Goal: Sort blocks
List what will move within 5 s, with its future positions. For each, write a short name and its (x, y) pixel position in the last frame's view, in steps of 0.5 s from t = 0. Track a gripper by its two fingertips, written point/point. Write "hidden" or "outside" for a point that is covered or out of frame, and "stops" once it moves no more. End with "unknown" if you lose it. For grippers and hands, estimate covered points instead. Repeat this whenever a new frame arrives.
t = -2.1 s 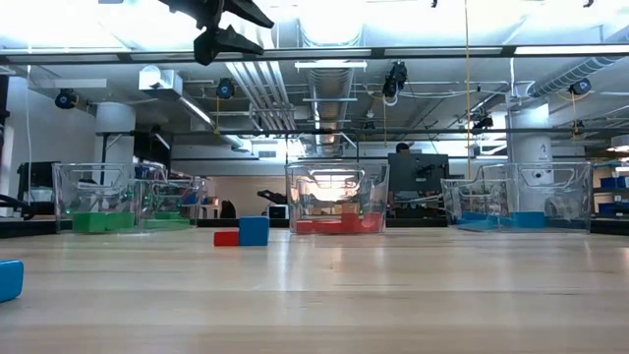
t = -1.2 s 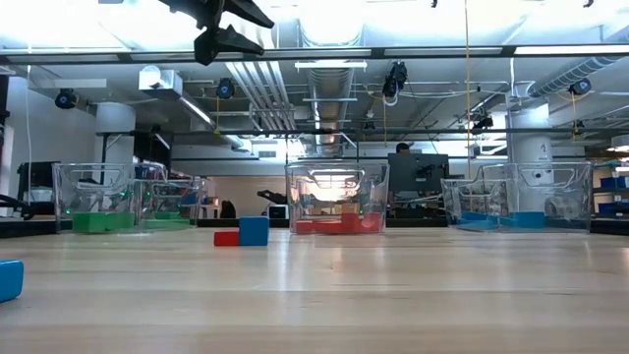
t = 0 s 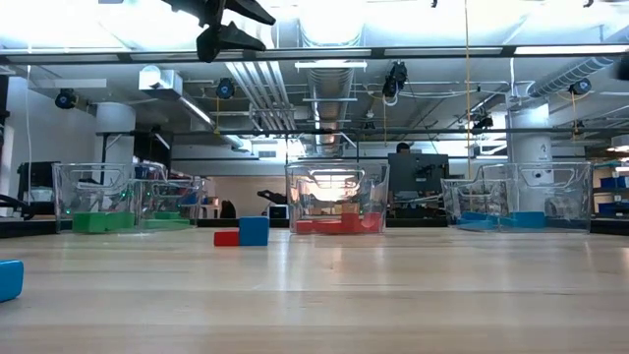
green block: hidden hidden hidden hidden hidden hidden hidden (173, 77) (152, 107) (128, 161) (144, 214)
left gripper: (265, 48)/(275, 22) outside outside outside outside outside outside (167, 78)/(183, 82) (146, 110)/(163, 114) (122, 158)/(142, 161) (141, 173)/(167, 171)

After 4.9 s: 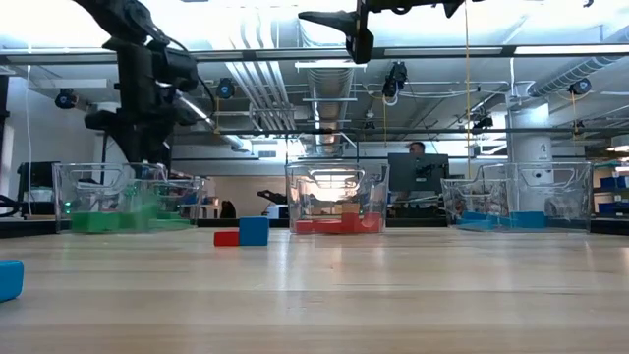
left gripper: (138, 179)/(165, 178) (153, 148)/(175, 143) (169, 116)/(185, 108) (184, 81)/(199, 68) (168, 29)/(183, 14) (161, 29)/(174, 15) (160, 41)/(174, 30) stops
right gripper: (298, 16)/(300, 0) (305, 28)/(301, 1) (313, 40)/(303, 3) (318, 19)/(313, 0) (282, 36)/(274, 15) (269, 108)/(263, 96) (268, 169)/(263, 162) (260, 177)/(251, 168) (249, 172)/(238, 160) (249, 193)/(240, 181) (253, 220)/(248, 210)

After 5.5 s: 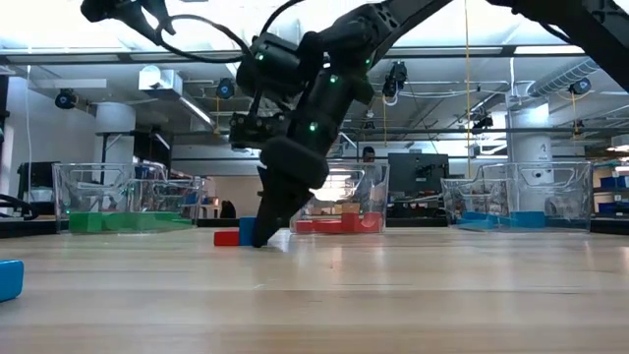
blue block: (254, 231) (254, 231) (255, 231) (272, 184) (321, 118) (390, 104) (463, 121) (498, 147) (526, 173) (529, 195) (531, 217)
right gripper: (257, 247)/(255, 239) (253, 246)/(252, 240) (251, 246)/(251, 241) (267, 194)/(276, 194) (311, 119)/(333, 125) (376, 104)/(406, 110) (446, 123)/(481, 126) (478, 152)/(513, 151) (499, 168)/(533, 165) (477, 133)/(502, 135) (455, 98)/(471, 104)

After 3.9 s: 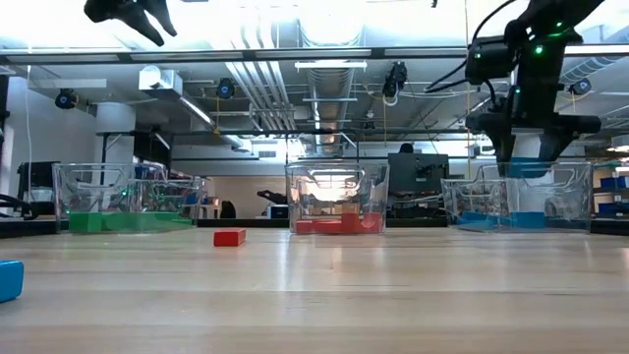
blue block: (526, 168) (528, 190) (531, 212) (532, 221) stops
flat red block: (229, 237) (229, 237) (229, 237) (229, 237) (229, 237) (229, 237) (229, 237) (229, 237) (232, 237) (239, 187) (270, 133)
left gripper: (162, 44)/(175, 34) (164, 45)/(177, 35) (165, 47)/(180, 35) (177, 64)/(195, 53) (196, 92)/(219, 83) (208, 128)/(237, 123) (209, 179)/(244, 178) (211, 229)/(251, 232) (220, 239)/(249, 243) (227, 187)/(252, 192) (260, 134)/(281, 134)
right gripper: (503, 175)/(540, 171) (481, 140)/(508, 141) (459, 105)/(477, 110) (447, 90)/(461, 97) (442, 87)/(454, 94) (439, 86)/(451, 93) (439, 86)/(453, 93) stops

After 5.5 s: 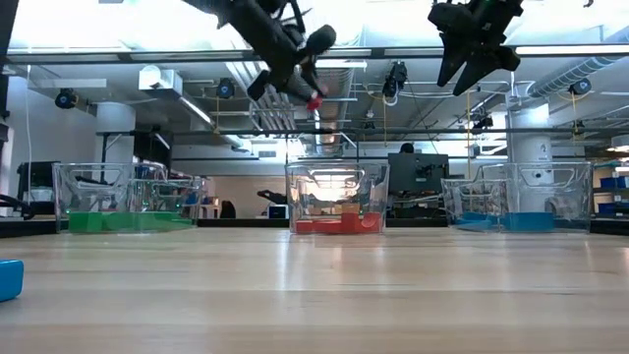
flat red block: (316, 98) (316, 123) (325, 216) stops
left gripper: (311, 102)/(323, 95) (313, 124)/(326, 119) (320, 116)/(335, 109) (299, 68)/(314, 61) (259, 20)/(266, 17) (228, 10)/(234, 6) (201, 8)/(206, 3) (174, 7)/(179, 1) stops
right gripper: (438, 87)/(455, 94) (438, 87)/(455, 94) (440, 87)/(457, 95) (440, 75)/(453, 91) (424, 38)/(438, 19) outside outside outside outside outside outside

